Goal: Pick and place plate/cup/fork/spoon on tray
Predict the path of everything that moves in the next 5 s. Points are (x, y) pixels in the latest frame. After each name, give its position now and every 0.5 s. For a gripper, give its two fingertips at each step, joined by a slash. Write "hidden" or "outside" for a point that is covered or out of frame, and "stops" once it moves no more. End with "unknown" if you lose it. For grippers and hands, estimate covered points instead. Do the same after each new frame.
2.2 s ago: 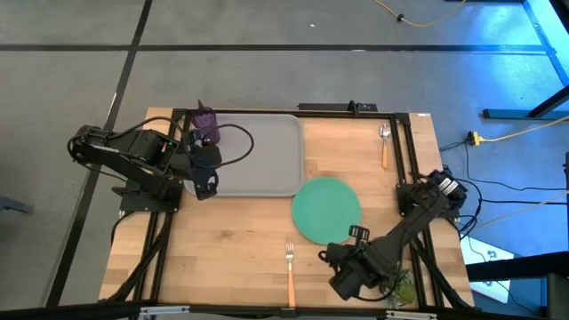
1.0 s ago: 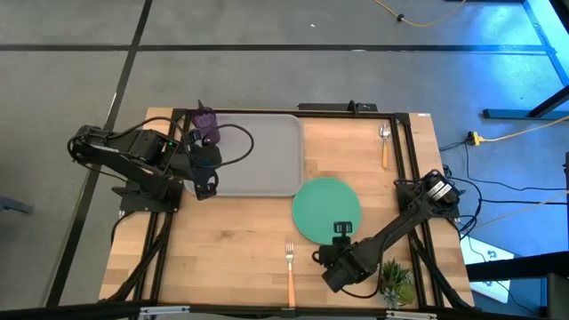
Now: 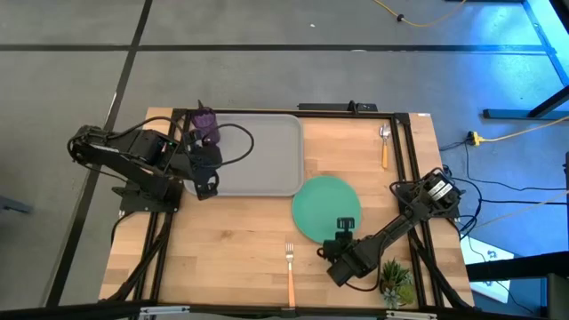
green plate: (326, 209) (334, 205) (342, 201) (335, 191) (304, 172) (274, 153) (258, 149) (252, 155) (248, 160) (246, 156) (246, 154)
robot's right gripper: (336, 243)/(336, 237) (332, 236)/(332, 235) (340, 230)/(340, 230) (340, 218)/(340, 218) (329, 196)/(329, 195) (280, 172)/(280, 172) (267, 174)/(267, 174) (262, 182)/(262, 182) (261, 183)/(261, 182) (263, 176)/(262, 173) (264, 175)/(263, 172)

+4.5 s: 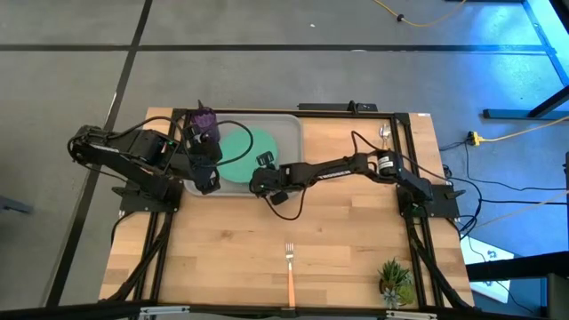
robot's right gripper: (263, 176)/(262, 173) (264, 175)/(263, 172) (285, 171)/(286, 168) (325, 172)/(327, 170) (326, 180)/(329, 178) (327, 187)/(330, 185) (327, 197)/(330, 196) (333, 187)/(336, 185) (342, 165)/(344, 163) (362, 168)/(365, 167) (363, 161)/(366, 160)

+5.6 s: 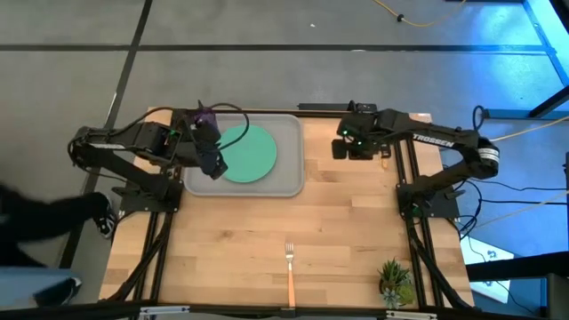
robot's right gripper: (351, 159)/(354, 159) (333, 189)/(336, 189) (316, 229)/(318, 228) (303, 243)/(303, 243) (296, 247)/(299, 244) (293, 251)/(296, 250) (290, 246)/(293, 245) (291, 232)/(293, 231) (290, 241)/(292, 239) stops

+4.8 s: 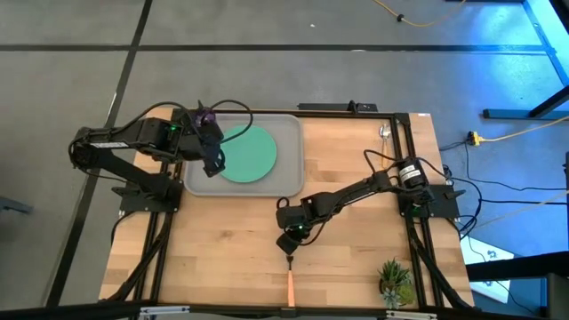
fork with orange handle: (291, 275) (286, 275) (281, 276) (279, 276) (279, 276) (279, 276) (280, 274) (288, 271) (298, 270) stops
robot's right gripper: (289, 244)/(291, 242) (289, 244)/(291, 242) (290, 242)/(290, 242) (290, 242)/(290, 241) (288, 252)/(288, 252) (290, 281)/(290, 281) (277, 273)/(277, 273) (285, 262)/(285, 262) (292, 255)/(293, 255) (304, 256)/(305, 255) (312, 253)/(313, 253)

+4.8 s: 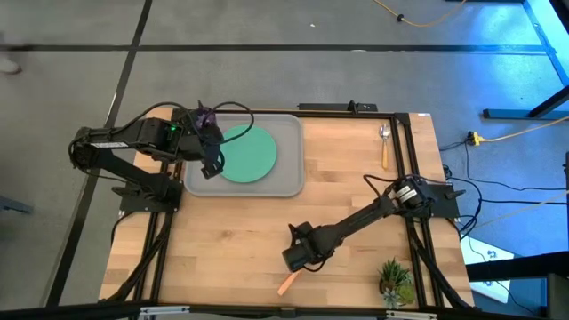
fork with orange handle: (299, 270) (303, 261) (308, 248) stops
robot's right gripper: (311, 254)/(311, 253) (314, 248)/(315, 248) (322, 231)/(322, 231) (309, 237)/(309, 236) (304, 250)/(307, 249) (307, 251)/(311, 253) (307, 248)/(311, 251) (305, 241)/(309, 243) (312, 241)/(316, 243) stops

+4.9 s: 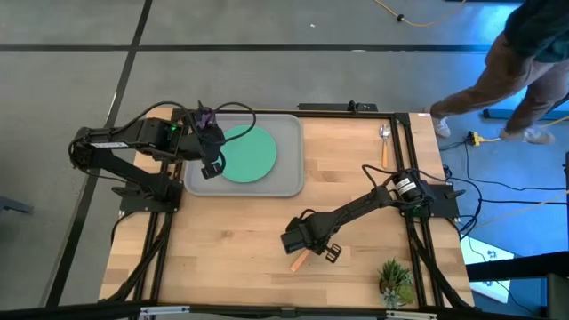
fork with orange handle: (309, 246) (309, 246) (310, 246) (311, 246) (310, 244) (306, 236) (301, 217) (290, 182) (287, 170) (283, 158) (283, 155)
robot's right gripper: (311, 244)/(315, 246) (312, 244)/(316, 246) (312, 244)/(316, 245) (313, 244)/(315, 244) (311, 242)/(313, 243) (305, 235)/(306, 235) (300, 214)/(302, 214) (286, 168)/(287, 168) (279, 145)/(280, 145) (280, 151)/(281, 151) (280, 148)/(284, 148)

